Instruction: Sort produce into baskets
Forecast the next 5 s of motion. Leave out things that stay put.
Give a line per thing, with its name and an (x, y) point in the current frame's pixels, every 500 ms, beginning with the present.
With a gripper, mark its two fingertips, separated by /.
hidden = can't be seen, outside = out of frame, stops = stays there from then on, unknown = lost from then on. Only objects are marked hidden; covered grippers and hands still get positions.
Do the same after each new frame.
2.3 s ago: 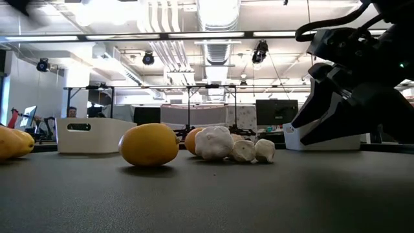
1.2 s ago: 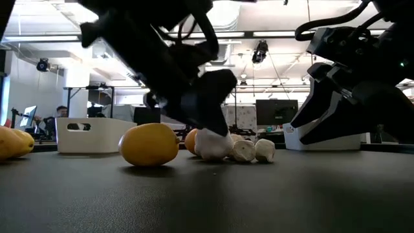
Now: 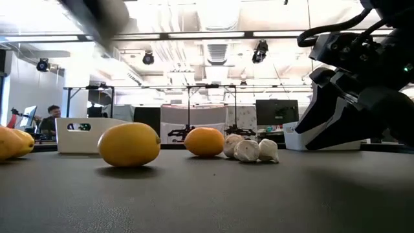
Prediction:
beige garlic bulb: (234, 146) (234, 146) (234, 146) (234, 146) (234, 146) (234, 146) (234, 146) (237, 146) hidden (228, 122) hidden
left gripper: (109, 38)/(113, 53) outside outside outside (167, 78)/(189, 69) (212, 112)/(238, 110) (225, 133)/(250, 133) (227, 145)/(249, 144) (229, 149)/(245, 148) (219, 129)/(228, 131) outside
right gripper: (296, 131)/(306, 148) (293, 129)/(303, 145) (292, 127)/(301, 143) (292, 127)/(301, 143) (292, 128)/(301, 144) (302, 128)/(312, 145) (305, 128)/(315, 146) (305, 128)/(315, 146) (304, 129)/(314, 146) (305, 128)/(315, 146) (299, 125)/(308, 141)

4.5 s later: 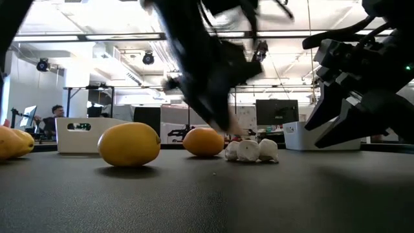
small white garlic bulb: (248, 151) (248, 151) (248, 151) (248, 151) (248, 151) (248, 151) (248, 151) (254, 151) (261, 151) (267, 151) hidden
small white garlic bulb: (268, 150) (268, 150) (268, 150) (268, 150) (268, 150) (268, 150) (268, 150) (274, 150) (281, 150) (287, 151) (285, 151)
left gripper: (219, 129)/(228, 131) outside outside outside outside (88, 69)/(97, 70) (192, 123)/(208, 128) (231, 147)/(254, 152) (251, 160)/(280, 164) (254, 154)/(279, 159) (215, 126)/(227, 132)
right gripper: (305, 128)/(315, 146) (299, 125)/(308, 141) (298, 125)/(307, 140) (298, 125)/(307, 140) (299, 125)/(307, 141) (299, 126)/(308, 142) (301, 128)/(310, 144) stops

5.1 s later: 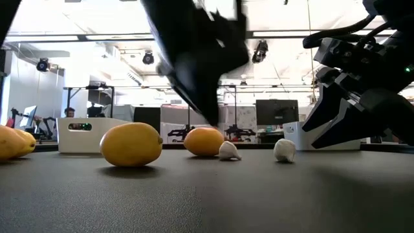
small white garlic bulb: (284, 151) (284, 151) (284, 151) (284, 151) (284, 151) (284, 151) (284, 151) (281, 150) (282, 121) hidden hidden
left gripper: (207, 121)/(217, 127) outside outside outside (146, 36)/(160, 26) (246, 85)/(268, 80) (267, 144)/(296, 148) (272, 153)/(294, 156) (283, 131)/(304, 127) outside outside

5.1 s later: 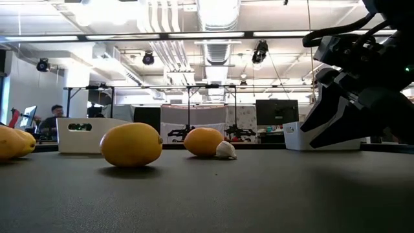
left gripper: outside outside outside outside outside (195, 135)/(220, 134) (131, 97)/(150, 101) (68, 60)/(80, 68) outside outside outside
right gripper: (301, 129)/(310, 146) (300, 129)/(309, 146) (301, 130)/(310, 146) (302, 131)/(312, 147) (303, 133)/(314, 149) (304, 134)/(315, 150) stops

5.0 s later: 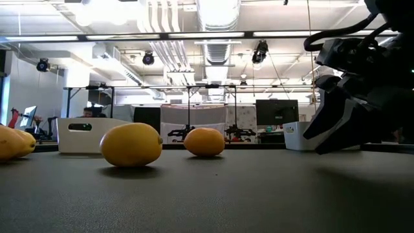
yellow lemon: (131, 144) (131, 144) (131, 144) (131, 144) (131, 144) (131, 144) (131, 144) (147, 141) (142, 85) (106, 108) hidden
left gripper: outside outside outside outside (164, 22)/(164, 40) (146, 75)/(151, 86) (142, 116)/(139, 120) (154, 142)/(153, 165) (141, 91)/(149, 100) (97, 114)/(118, 118) (98, 118)/(116, 120)
right gripper: (303, 136)/(315, 151) (264, 133)/(273, 145) (225, 131)/(230, 139) (186, 128)/(188, 132) (226, 108)/(229, 111) (239, 108)/(243, 111) (233, 106)/(236, 109) (235, 110)/(238, 114) (242, 117)/(245, 121) (249, 132)/(252, 136) (255, 135)/(258, 140)

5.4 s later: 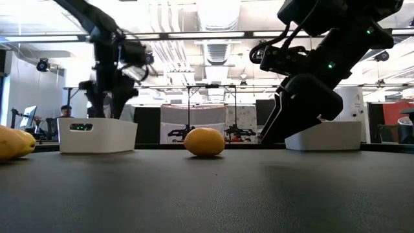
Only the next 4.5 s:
yellow lemon: hidden hidden hidden hidden hidden (174, 99) (140, 81) (121, 72) (110, 80) (105, 92)
left gripper: (100, 122)/(115, 122) (133, 130)/(147, 130) (166, 137)/(179, 138) (192, 140)/(204, 140) (187, 119)/(202, 117) (164, 98)/(182, 95) (129, 79)/(147, 76) (110, 70)/(129, 67) (100, 79)/(120, 77) (96, 90)/(116, 91)
right gripper: (260, 137)/(263, 144) (260, 129)/(263, 135) (260, 122)/(263, 126) (260, 116)/(262, 119) (257, 115)/(260, 119) (256, 115)/(258, 118) stops

